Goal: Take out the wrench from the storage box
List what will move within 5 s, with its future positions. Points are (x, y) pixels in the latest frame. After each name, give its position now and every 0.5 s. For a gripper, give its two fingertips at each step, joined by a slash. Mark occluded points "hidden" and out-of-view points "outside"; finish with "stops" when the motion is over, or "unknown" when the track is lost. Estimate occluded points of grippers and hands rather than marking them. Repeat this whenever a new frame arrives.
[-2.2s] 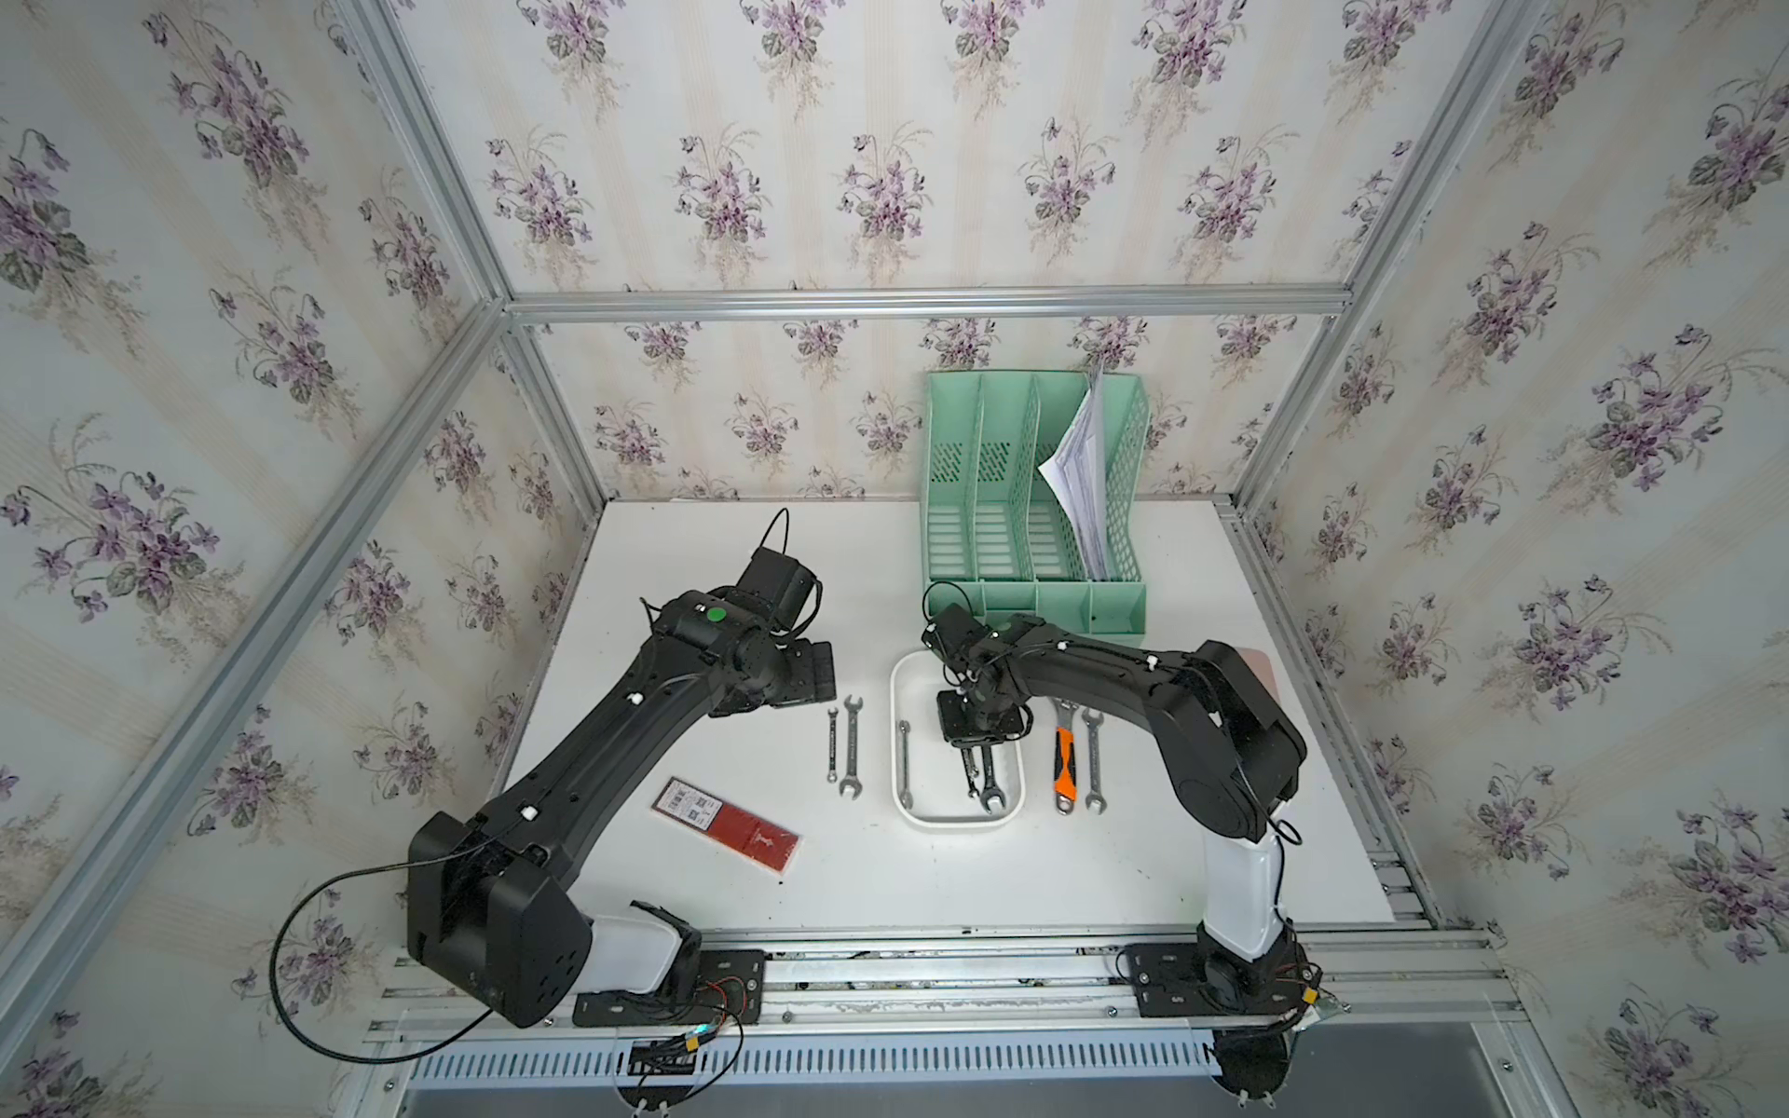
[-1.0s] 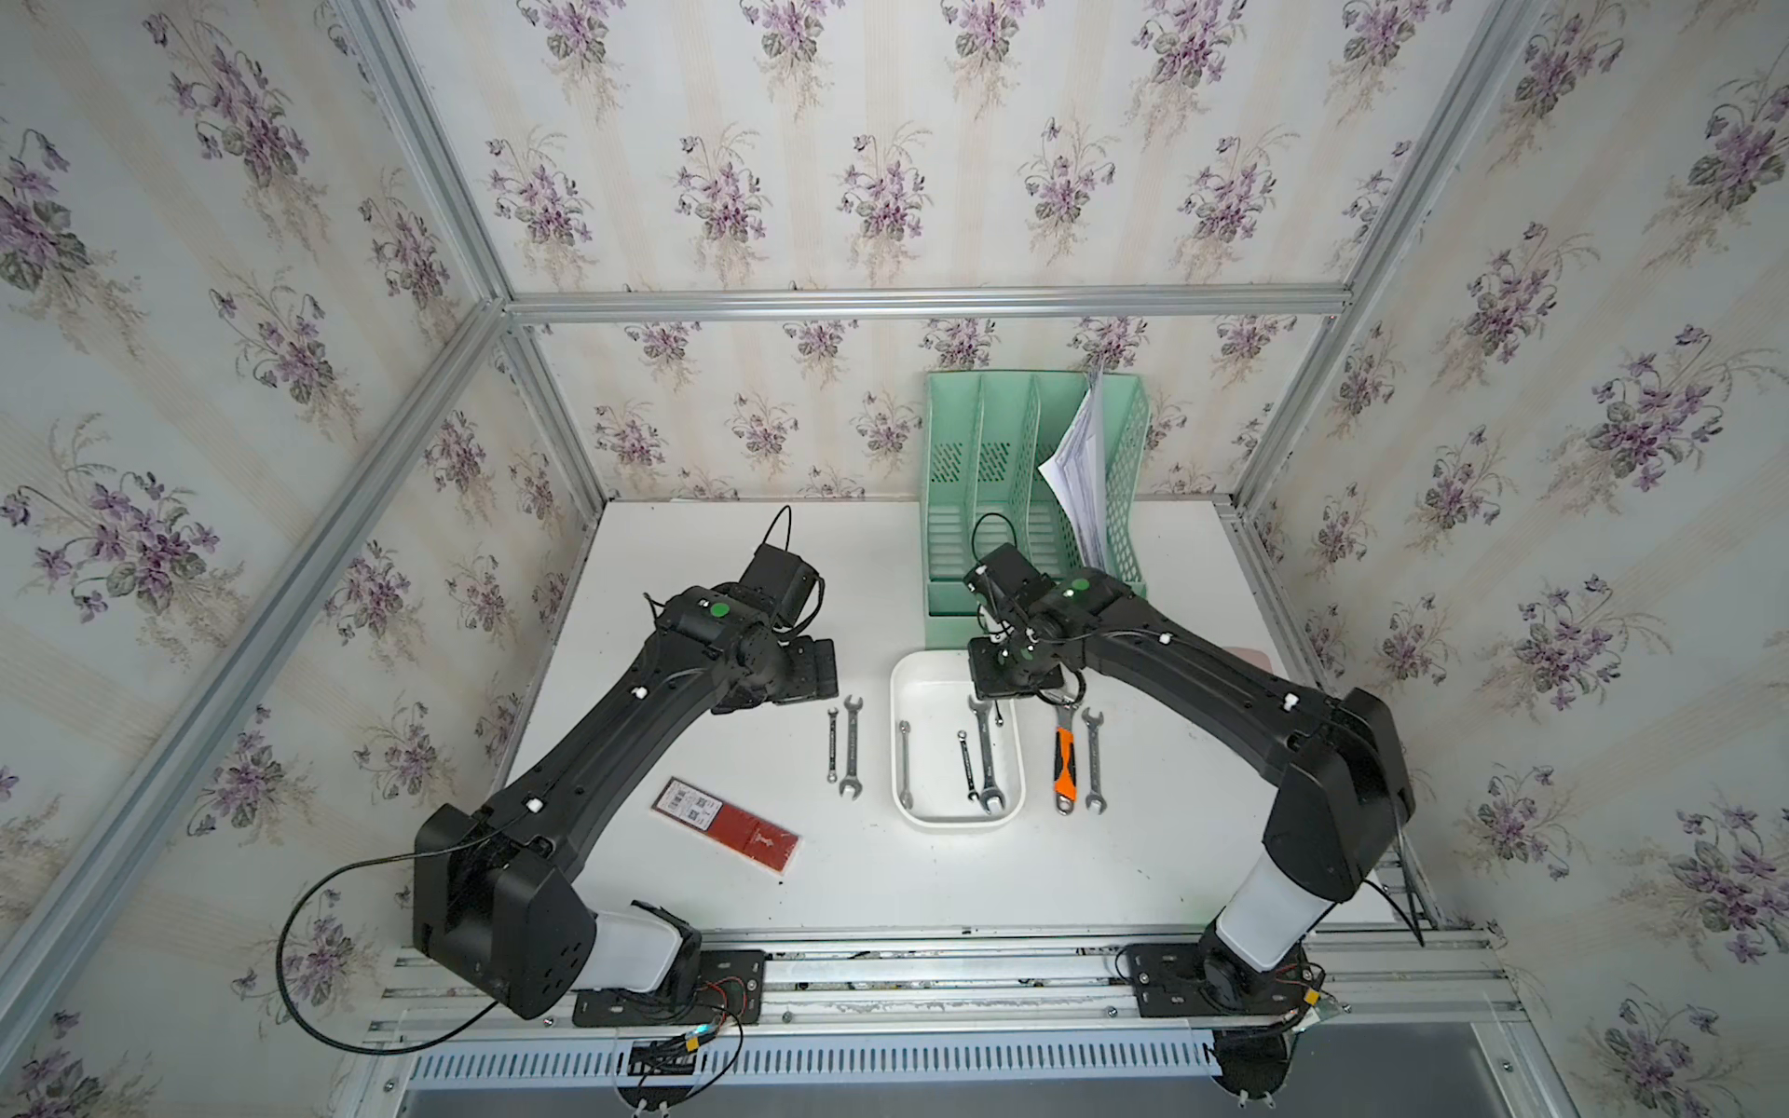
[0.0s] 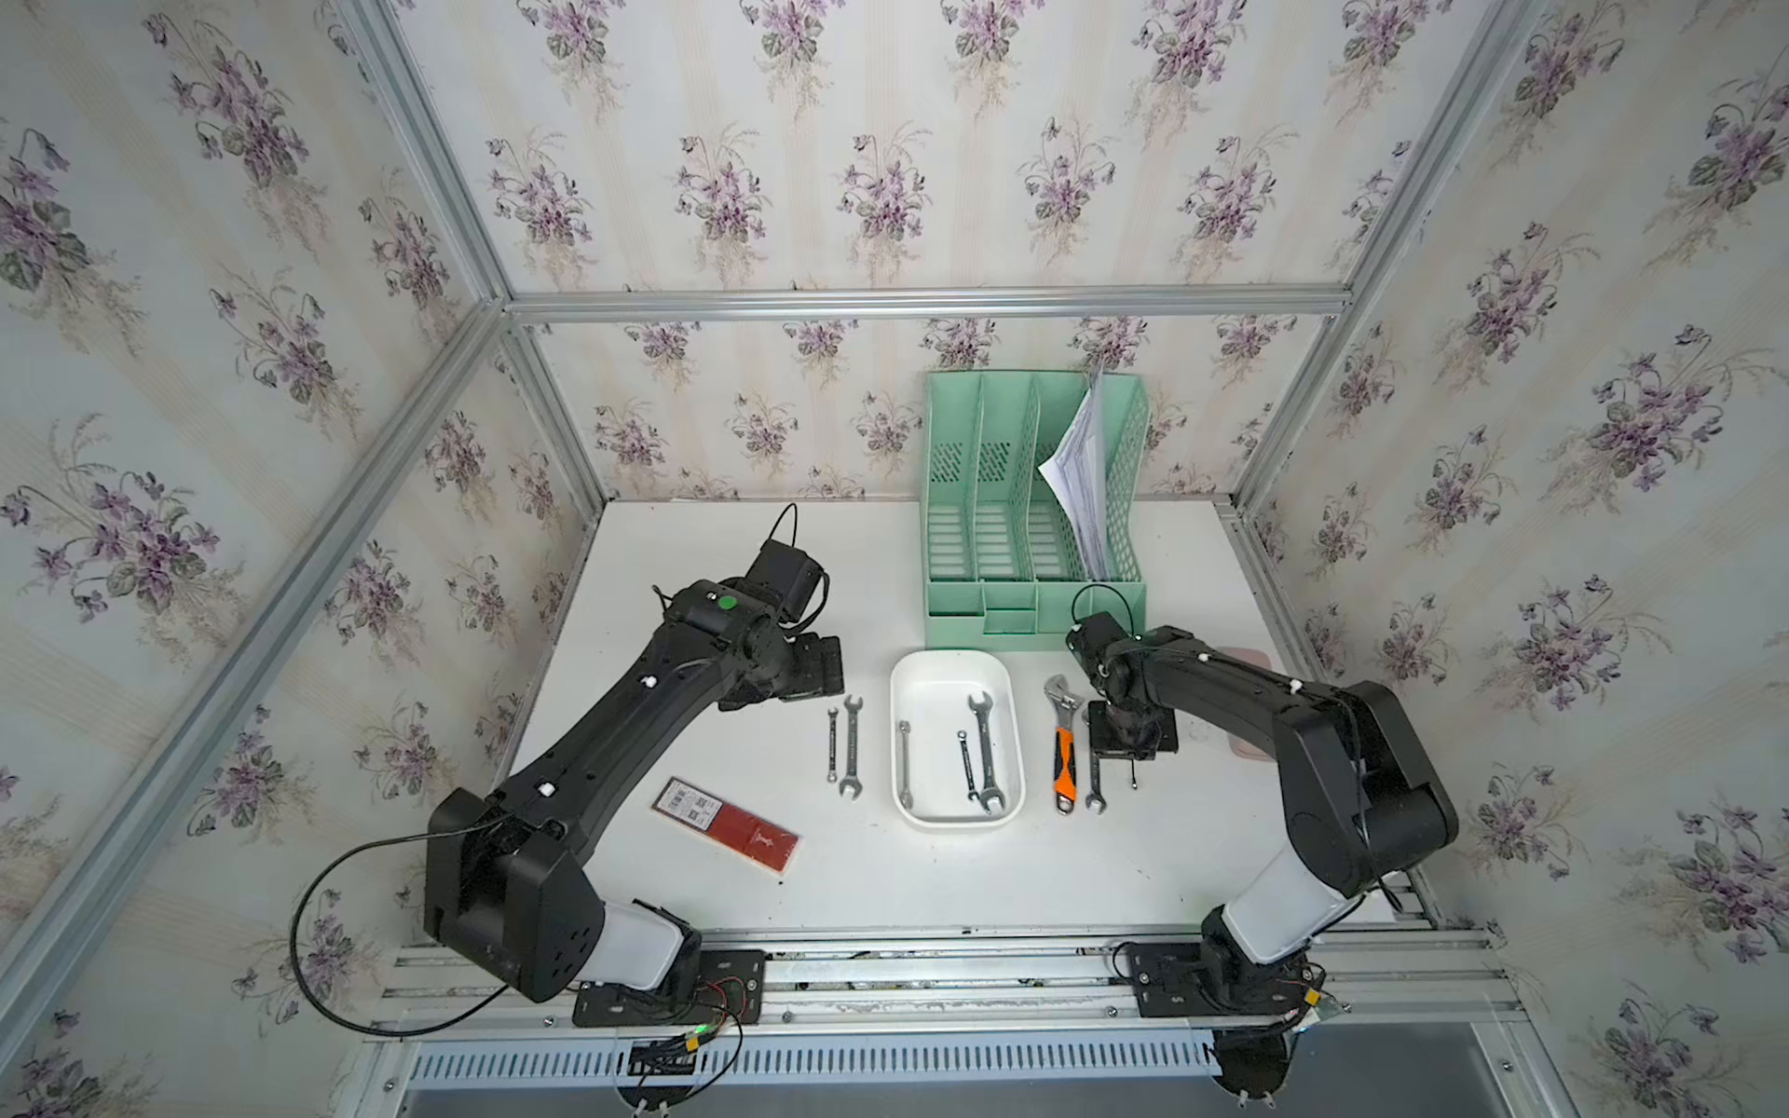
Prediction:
large silver wrench: (987, 755) (987, 755) (987, 755) (987, 755) (987, 755) (987, 755) (978, 753) (972, 752) (971, 752) (967, 754) (954, 738)
robot's left gripper: (759, 693)/(832, 681) (759, 692)/(832, 680) (771, 690)/(844, 679) (886, 693)/(954, 698) (953, 726)/(983, 731) (971, 739)/(999, 745) (973, 737)/(991, 740) (950, 732)/(972, 737) (956, 741)/(977, 745) (964, 745)/(975, 748) (951, 733)/(961, 734)
robot's right gripper: (1130, 754)/(1134, 754) (1121, 757)/(1128, 757) (1105, 730)/(1123, 732) (1082, 699)/(1104, 704) (1077, 705)/(1100, 709) stops

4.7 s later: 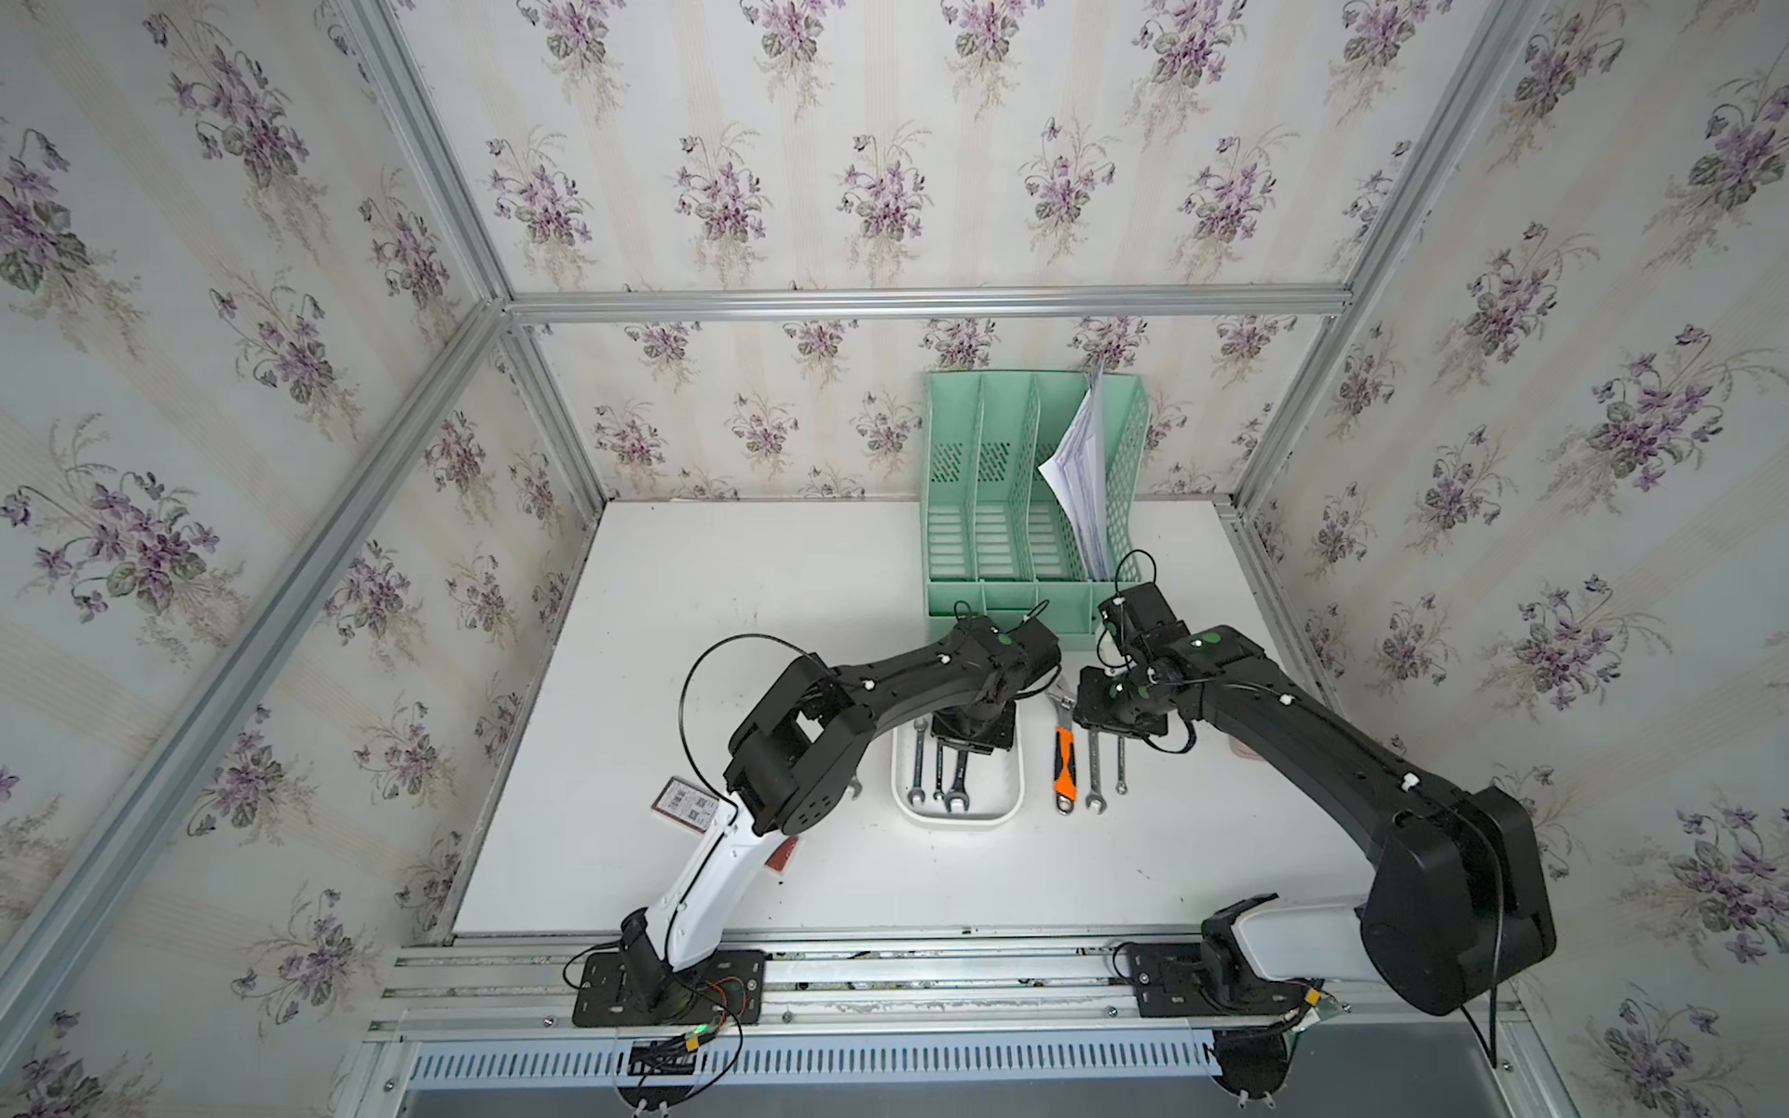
large silver wrench: (964, 755) (948, 727) (892, 720) (864, 718) (873, 723) stops
robot's left gripper: (961, 746)/(971, 748) (946, 715)/(957, 717) (892, 687)/(903, 688) (856, 711)/(866, 712) (873, 718)/(882, 718) (867, 711)/(889, 710) (816, 678)/(849, 674) (770, 668)/(808, 660) stops
robot's right gripper: (1075, 716)/(1098, 721) (1075, 716)/(1098, 720) (1073, 712)/(1097, 716) (1073, 710)/(1096, 714) (1066, 710)/(1090, 715) (1037, 705)/(1060, 708) (964, 732)/(988, 732) (940, 764)/(962, 762) stops

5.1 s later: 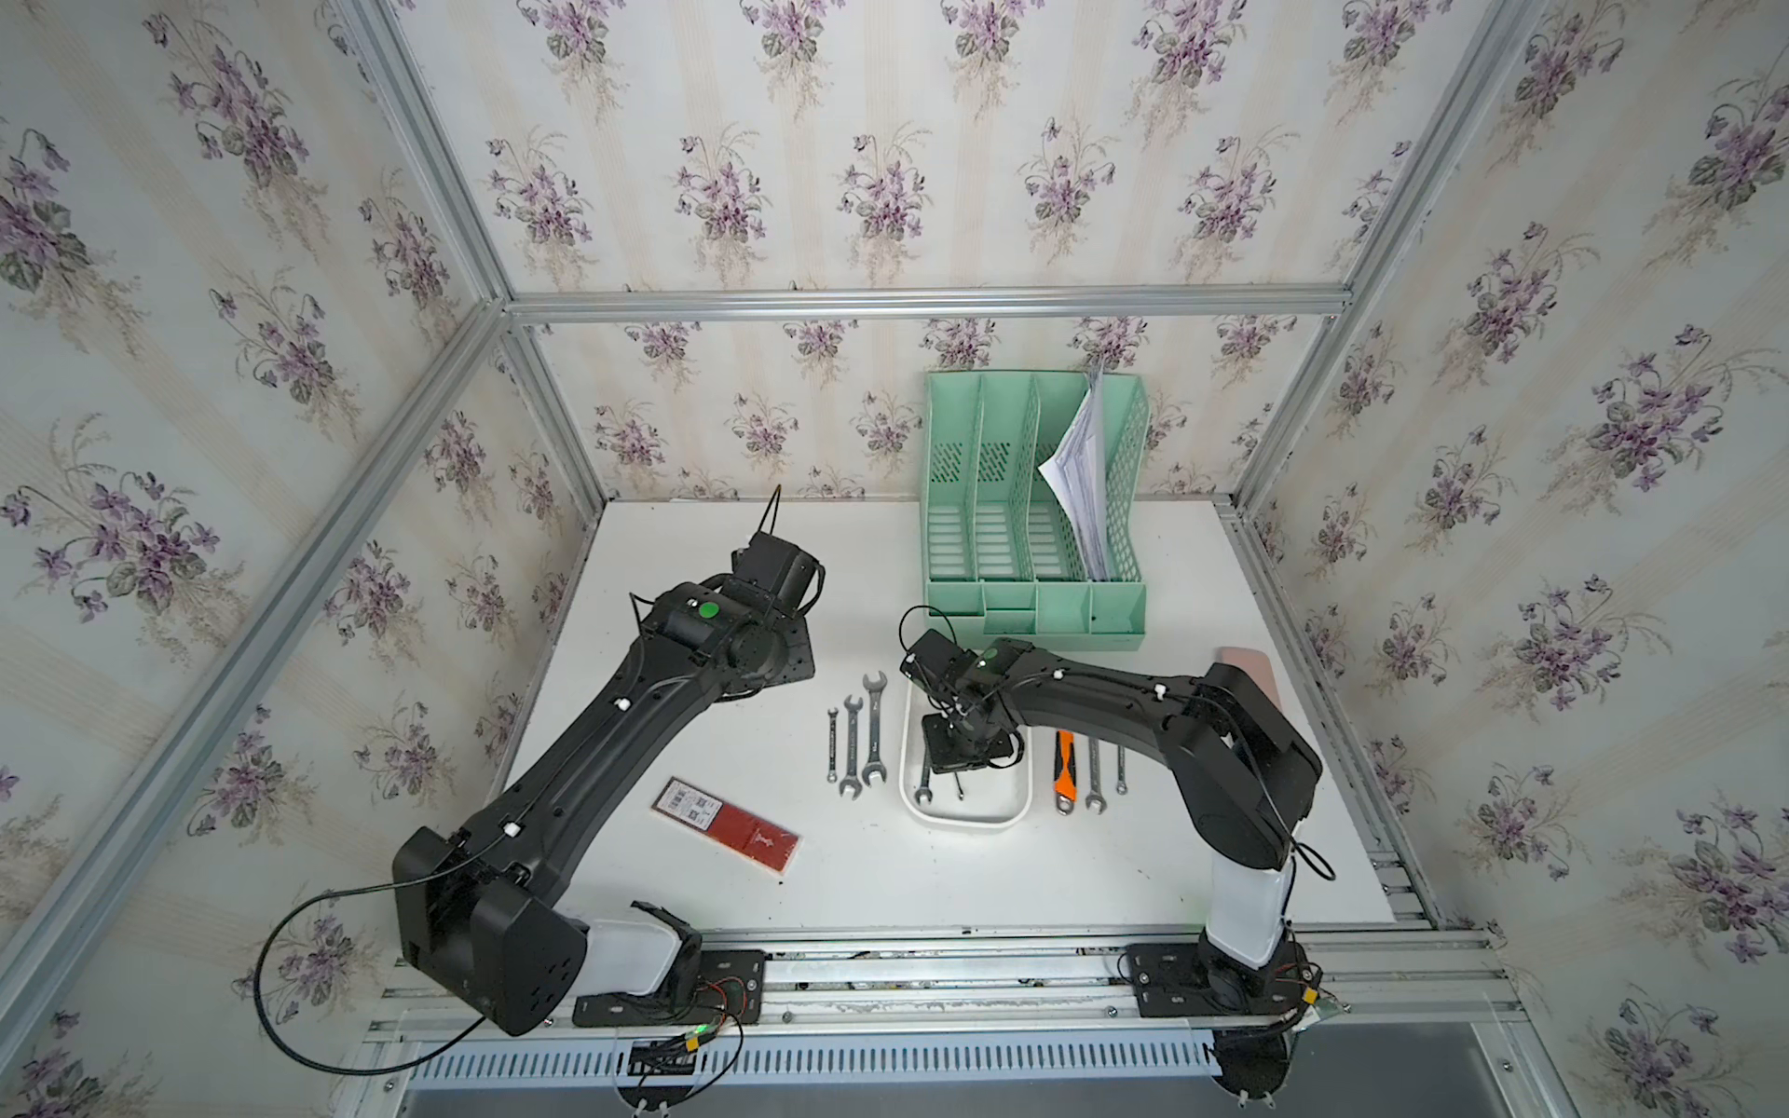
robot's right gripper: (952, 763)/(955, 762) (953, 756)/(963, 754) (944, 768)/(962, 766) (949, 767)/(955, 765) (951, 754)/(957, 753) (975, 718)/(978, 718) (988, 724)/(1001, 723) (967, 753)/(986, 751) (974, 757)/(980, 756) (972, 736)/(976, 735) (970, 730)/(982, 728)

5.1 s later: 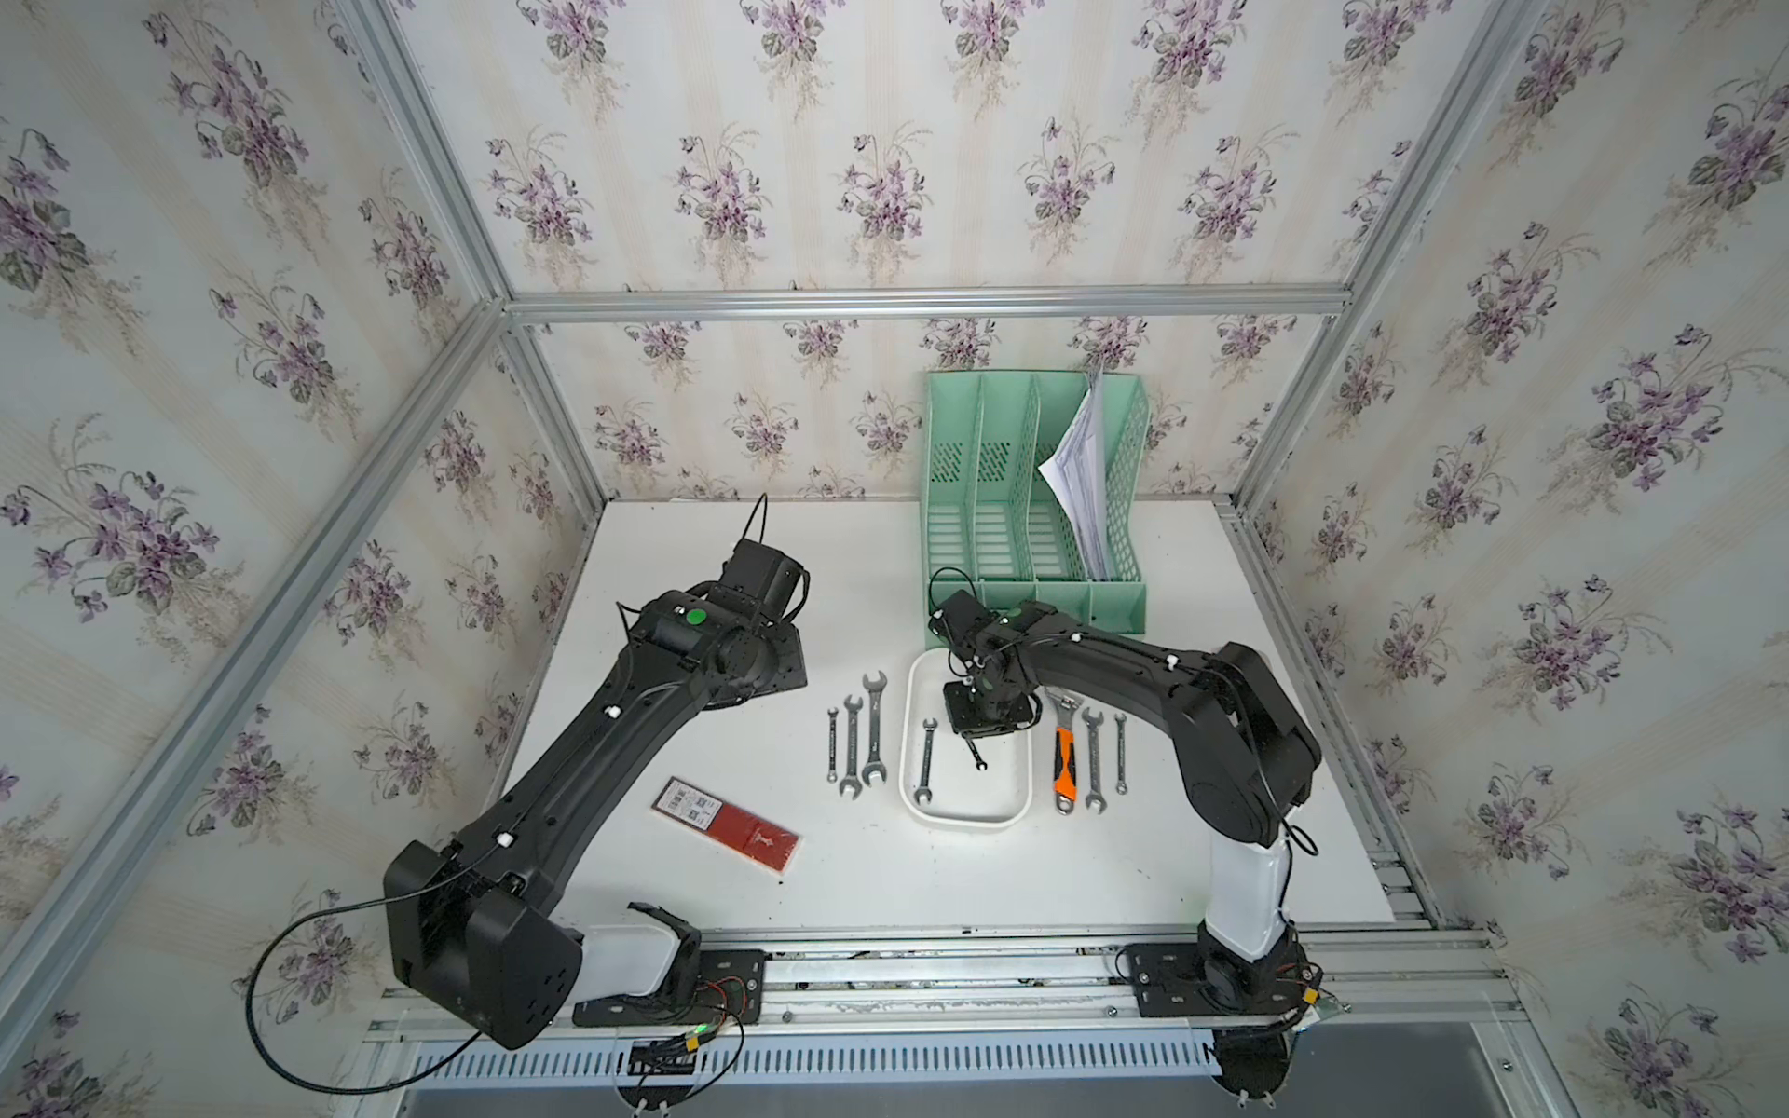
short thin wrench: (970, 738) (970, 738) (973, 738) (971, 725) (1001, 713) (1054, 710) (1076, 749) stops
robot's left gripper: (748, 677)/(793, 667) (749, 678)/(793, 668) (748, 678)/(793, 668) (749, 674)/(793, 664) (749, 673)/(794, 664) (749, 673)/(794, 664) (752, 673)/(797, 664) (777, 672)/(821, 664) (914, 688)/(956, 697) (924, 725)/(961, 737) (924, 741)/(953, 751)
robot's right gripper: (966, 734)/(981, 732) (963, 744)/(980, 741) (971, 748)/(978, 746) (967, 727)/(973, 726) (978, 709)/(985, 707) (1063, 712)/(1069, 712) (1080, 756)/(1086, 757) (1068, 753)/(1089, 755) (1071, 718)/(1094, 721) stops

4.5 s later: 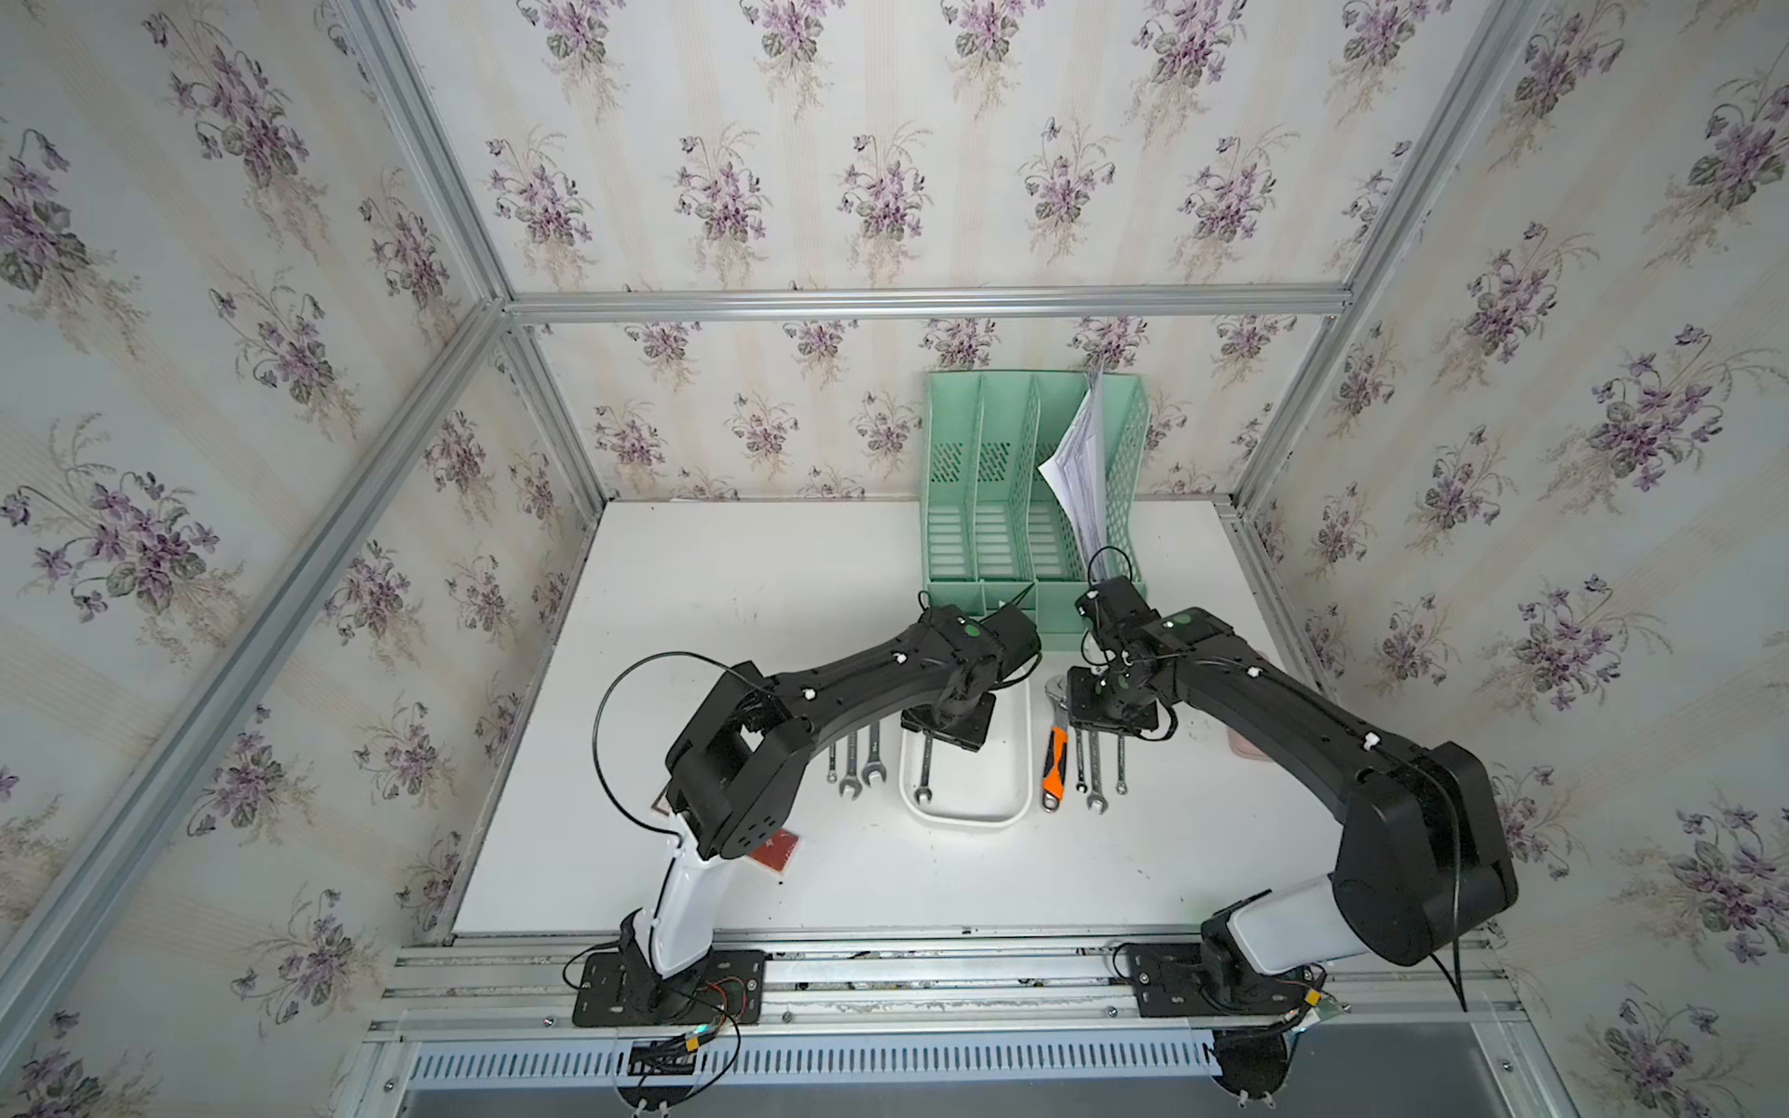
medium silver wrench: (928, 760) (926, 760) (934, 762) (945, 765) (949, 768) (953, 767) (944, 743) (902, 695) (827, 718) (811, 741) (811, 741)
robot's left gripper: (924, 725)/(961, 737) (924, 741)/(953, 751) (933, 755)/(972, 764) (944, 750)/(981, 761) (947, 757)/(970, 767) (955, 755)/(963, 759) (946, 735)/(954, 738) (919, 675)/(928, 677) (816, 706)/(824, 706) (804, 729)/(825, 728) (726, 643)/(793, 634)
robot's right gripper: (1072, 721)/(1095, 724) (1072, 721)/(1095, 723) (1072, 722)/(1096, 725) (1073, 727)/(1096, 730) (1073, 727)/(1096, 729) (1073, 726)/(1096, 729) (1073, 726)/(1097, 728) (1074, 726)/(1098, 728) (1073, 721)/(1097, 724) (1071, 700)/(1093, 702) (1091, 626)/(1149, 630)

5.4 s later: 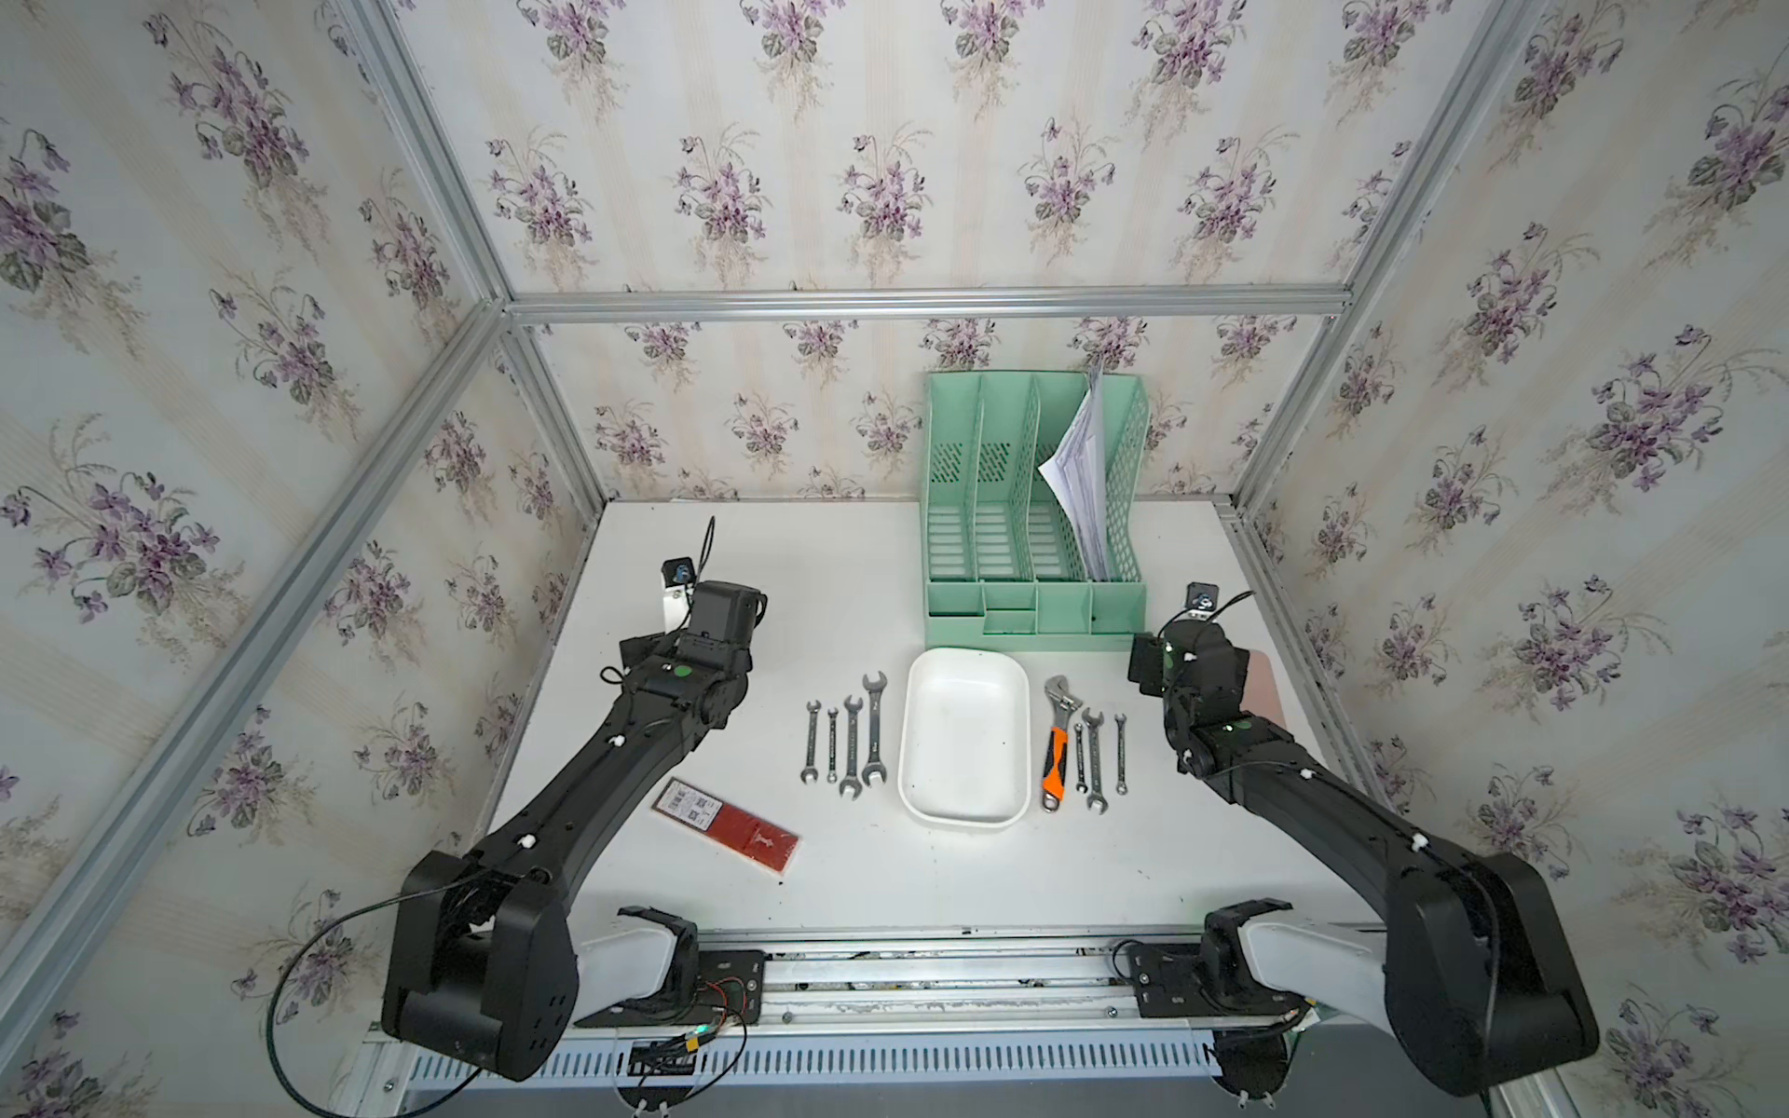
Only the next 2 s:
robot's left gripper: (638, 650)/(712, 634) (620, 684)/(691, 670) (658, 660)/(726, 654) (671, 650)/(738, 649) (671, 650)/(738, 649)

